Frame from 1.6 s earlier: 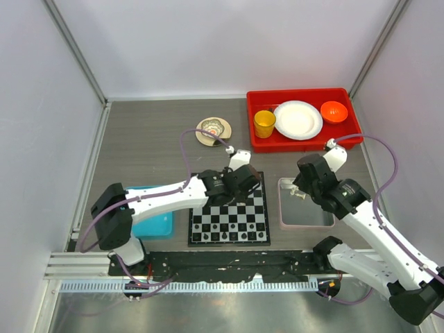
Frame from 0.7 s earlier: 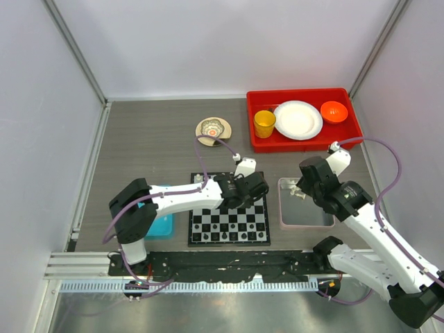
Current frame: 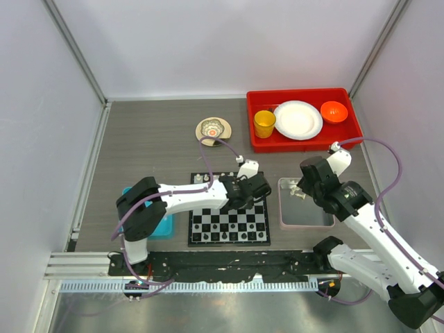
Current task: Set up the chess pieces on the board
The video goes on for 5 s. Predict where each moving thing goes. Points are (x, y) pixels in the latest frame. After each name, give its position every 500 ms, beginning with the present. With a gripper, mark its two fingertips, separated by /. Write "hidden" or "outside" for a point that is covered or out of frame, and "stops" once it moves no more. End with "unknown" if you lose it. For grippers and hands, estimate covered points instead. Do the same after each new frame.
robot's left gripper: (238, 200)/(246, 201) (243, 200)/(244, 200) (253, 186)/(254, 186) (251, 174)/(251, 174) (248, 175)/(248, 176) stops

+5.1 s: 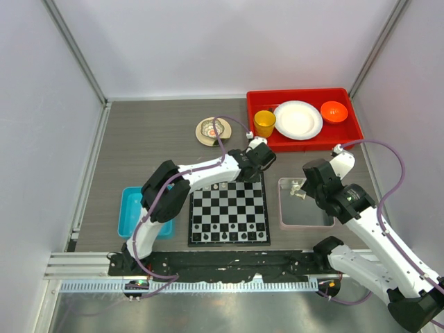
robot's left gripper: (247, 176)/(251, 177) (247, 176)/(251, 177) (245, 174)/(253, 176) (239, 156)/(250, 158) (207, 136)/(220, 138) (201, 147)/(213, 150) (202, 146)/(215, 149) (200, 144)/(212, 146) (199, 144)/(211, 146) (199, 144)/(211, 145) (194, 142)/(206, 142)
robot's right gripper: (309, 182)/(317, 186) (309, 182)/(317, 187) (309, 183)/(317, 187) (310, 183)/(318, 188) (301, 185)/(310, 189) (294, 193)/(301, 195) (293, 192)/(299, 194) (291, 192)/(296, 193) (292, 191)/(296, 192) (294, 191)/(296, 191) (284, 164)/(286, 165)

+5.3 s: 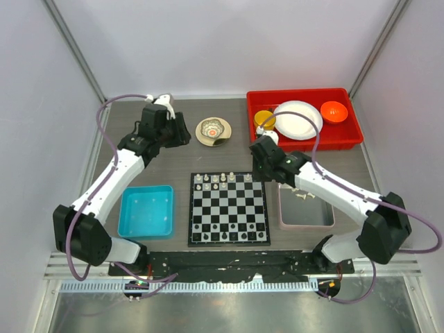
robot's left gripper: (179, 137)/(190, 136) (171, 135)/(181, 131) stops
robot's right gripper: (254, 175)/(256, 175) (238, 185)/(240, 185) (234, 184)/(236, 184) (233, 184)/(235, 184) (231, 183)/(233, 183) (231, 184)/(234, 183) (229, 185)/(233, 184) (236, 173)/(243, 172) (296, 178)/(305, 181) (294, 187)/(302, 190) (295, 188)/(302, 191)

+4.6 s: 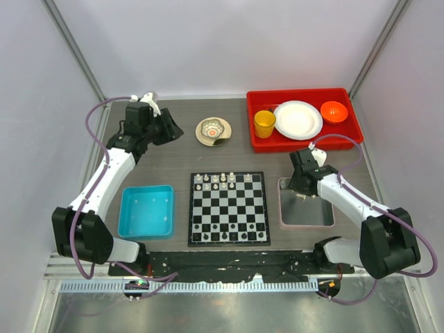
robot's right gripper: (294, 187)/(302, 190) (295, 187)/(302, 190) (294, 185)/(300, 188) (293, 184)/(299, 187) (293, 184)/(297, 187) (298, 184)/(299, 185) (283, 161)/(284, 162) (248, 179)/(249, 179) stops

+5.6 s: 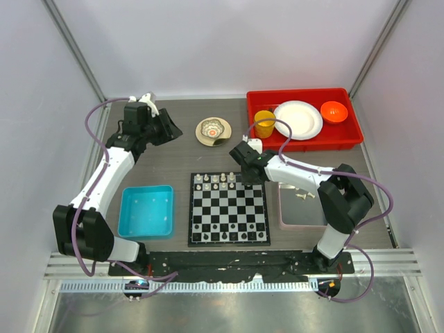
robot's right gripper: (247, 182)/(252, 182) (253, 173)/(259, 173) (304, 185)/(311, 188) (304, 196)/(311, 200) (303, 195)/(310, 199) (303, 194)/(310, 198) (303, 195)/(309, 199) (302, 195)/(309, 200) (302, 194)/(311, 200) (300, 192)/(308, 197) (302, 194)/(305, 196)

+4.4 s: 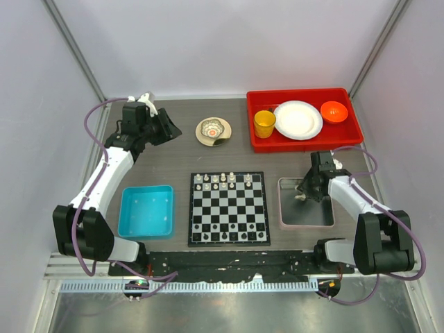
white chess bishop: (300, 197) (299, 197) (299, 197) (294, 183) (291, 177) stops
robot's left gripper: (171, 135)/(180, 132) (171, 135)/(180, 131) (171, 135)/(180, 132) (193, 134)/(201, 133) (247, 165)/(254, 167) (273, 170)/(280, 171) (277, 169)/(284, 171) (280, 170)/(286, 171) stops
robot's right gripper: (300, 192)/(309, 197) (301, 193)/(306, 196) (303, 194)/(305, 196) (298, 176)/(300, 178) (293, 173)/(295, 175) (292, 173)/(294, 174) stops

